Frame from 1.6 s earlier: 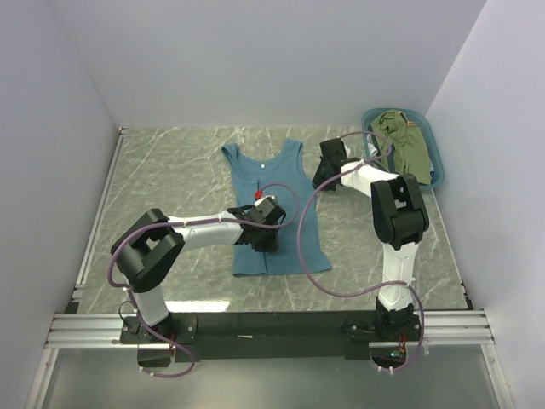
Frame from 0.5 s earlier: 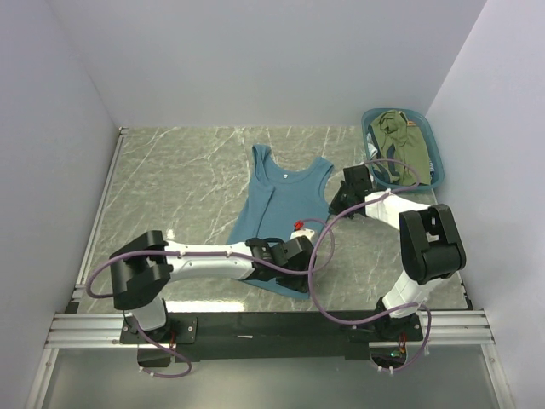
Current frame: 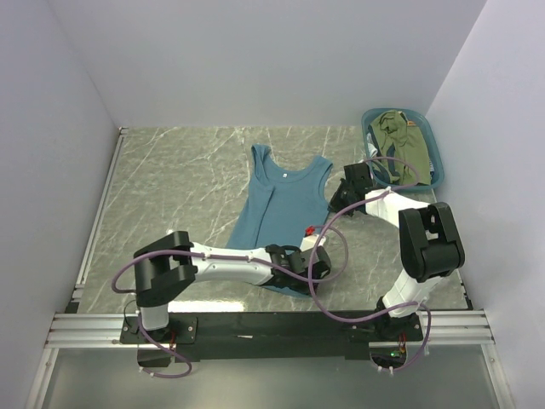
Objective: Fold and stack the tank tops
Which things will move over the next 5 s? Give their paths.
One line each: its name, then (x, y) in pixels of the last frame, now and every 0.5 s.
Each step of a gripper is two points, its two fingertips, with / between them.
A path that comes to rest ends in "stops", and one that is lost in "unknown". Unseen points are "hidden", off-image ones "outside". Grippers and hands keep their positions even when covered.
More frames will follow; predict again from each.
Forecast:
robot's left gripper: (304, 286)/(315, 290) (303, 289)/(310, 291) (304, 290)/(312, 293) (308, 291)/(308, 291) (295, 278)/(295, 278) (270, 276)/(270, 276) (260, 280)/(260, 280) (252, 281)/(260, 281) (232, 195)/(238, 191) (239, 150)/(243, 147) (251, 147)/(254, 144)
robot's right gripper: (330, 208)/(330, 208) (330, 208)/(330, 208) (330, 207)/(330, 207) (332, 206)/(332, 206) (329, 195)/(329, 195) (297, 186)/(297, 186) (287, 190)/(287, 190) (282, 187)/(289, 189) (268, 150)/(273, 152) (265, 156)/(267, 157) (268, 147)/(269, 148)

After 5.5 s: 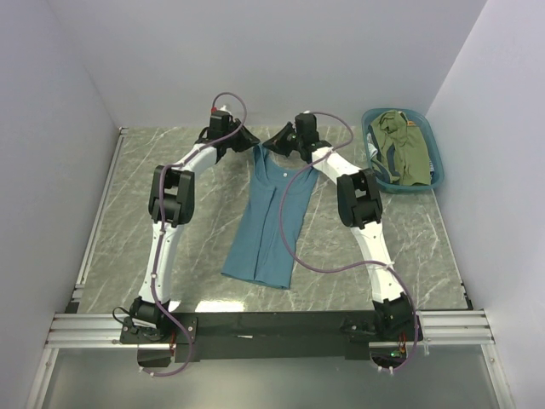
robot's left gripper: (257, 143)/(260, 141) (267, 141)/(268, 140) (272, 147)/(274, 145) (278, 150)/(284, 143) (261, 129)/(266, 121) (250, 142)/(253, 138) (260, 162)/(263, 159) (263, 162)/(265, 160) (263, 162)/(265, 160) (264, 158)/(267, 156) (265, 156)/(269, 153)
robot's right gripper: (264, 145)/(264, 145) (274, 149)/(274, 149) (289, 133)/(289, 133) (287, 146)/(287, 147) (280, 148)/(283, 150) (261, 143)/(269, 146) (264, 146)/(274, 149) (270, 149)/(279, 152) (273, 152)/(283, 155) (271, 152)/(278, 154) (275, 155)/(277, 155)

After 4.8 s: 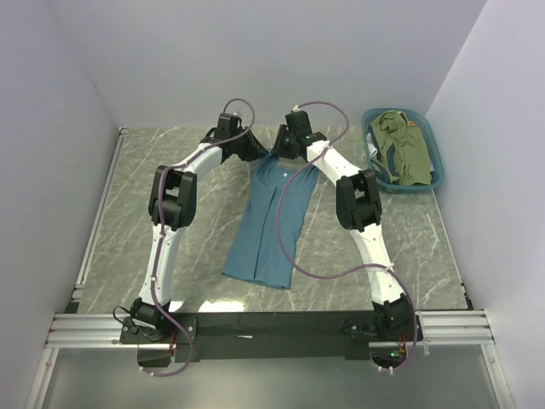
blue tank top: (272, 222) (272, 222) (272, 222) (272, 219) (273, 218) (273, 219) (280, 228) (285, 236) (285, 236) (285, 236) (284, 241)
robot's left gripper: (265, 156)/(269, 153) (258, 165)/(261, 163) (248, 224)/(248, 224) (239, 238)/(239, 238) (239, 238)/(239, 238) (245, 241)/(245, 241) (260, 265)/(261, 265) (243, 278)/(256, 273) (250, 296)/(263, 292) (257, 299)/(265, 297) (260, 304)/(260, 304)
robot's right gripper: (272, 153)/(278, 155) (276, 154)/(276, 154) (273, 146)/(273, 146) (276, 139)/(276, 139) (282, 143)/(283, 144) (285, 142)/(292, 150) (294, 167)/(305, 173) (309, 256)/(321, 260) (315, 282)/(328, 286) (314, 291)/(327, 295) (313, 302)/(313, 302)

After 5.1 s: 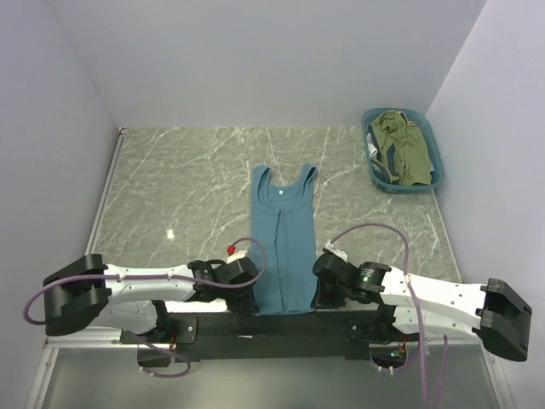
blue tank top: (284, 245) (282, 228) (282, 217) (282, 214) (282, 214) (282, 214) (279, 226) (276, 227) (274, 213) (275, 205) (276, 198)
robot's left gripper: (257, 309)/(257, 309) (256, 266)/(256, 266) (253, 206)/(260, 203) (238, 206)/(251, 199) (248, 254)/(261, 246) (249, 251)/(256, 246) (255, 252)/(255, 252) (248, 272)/(248, 272) (248, 189)/(249, 188) (229, 186)/(245, 173) (231, 214)/(250, 201)
robot's right gripper: (313, 305)/(313, 305) (305, 264)/(305, 264) (298, 206)/(305, 209) (301, 211)/(314, 215) (305, 249)/(317, 253) (305, 248)/(312, 252) (308, 251)/(308, 251) (305, 271)/(305, 271) (303, 190)/(303, 190) (307, 181)/(321, 187) (302, 203)/(316, 208)

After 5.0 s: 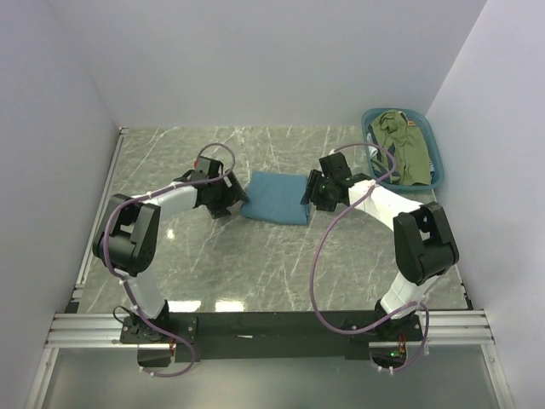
blue tank top: (276, 198) (276, 198) (268, 199) (224, 208) (168, 219) (144, 224) (136, 224) stops
robot's left gripper: (231, 213)/(249, 200) (239, 218)/(256, 206) (244, 209)/(245, 209) (187, 227)/(187, 227) (135, 225)/(136, 225) (108, 236)/(109, 236) (91, 237)/(111, 227) (106, 202)/(129, 182) (201, 188)/(228, 181) (222, 200)/(246, 199) (226, 209)/(249, 208)
robot's right gripper: (303, 202)/(317, 207) (302, 207)/(315, 211) (303, 207)/(314, 211) (293, 206)/(304, 210) (272, 216)/(282, 218) (271, 222)/(280, 225) (271, 224)/(281, 226) (276, 215)/(286, 217) (347, 136)/(361, 146) (396, 138)/(408, 148) (404, 145)/(417, 155)

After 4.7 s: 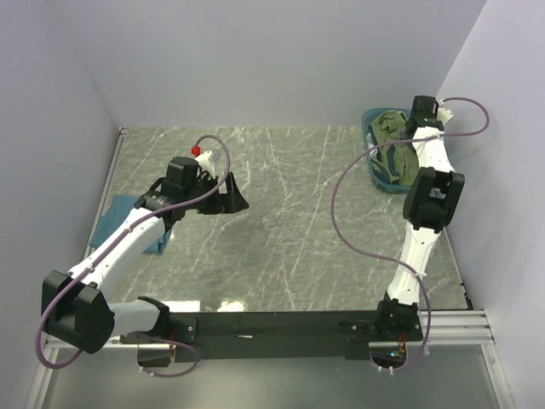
olive green printed tank top: (401, 148) (401, 148) (401, 148) (399, 135) (362, 128) (317, 182) (307, 210) stops
robot's left gripper: (224, 206)/(248, 205) (227, 209)/(250, 208) (228, 209)/(250, 208) (227, 209)/(250, 208) (218, 203)/(241, 201) (208, 200)/(232, 195) (240, 223)/(259, 217) (259, 242)/(281, 243) (275, 227)/(288, 228) (239, 196)/(239, 196) (225, 216)/(239, 210)
robot's right gripper: (405, 142)/(417, 153) (402, 150)/(414, 159) (405, 163)/(405, 163) (414, 106)/(414, 106) (371, 24)/(371, 24) (296, 181)/(307, 183) (296, 228)/(306, 231) (301, 238)/(315, 245) (316, 237)/(316, 237) (352, 206)/(352, 206) (351, 215)/(361, 221)

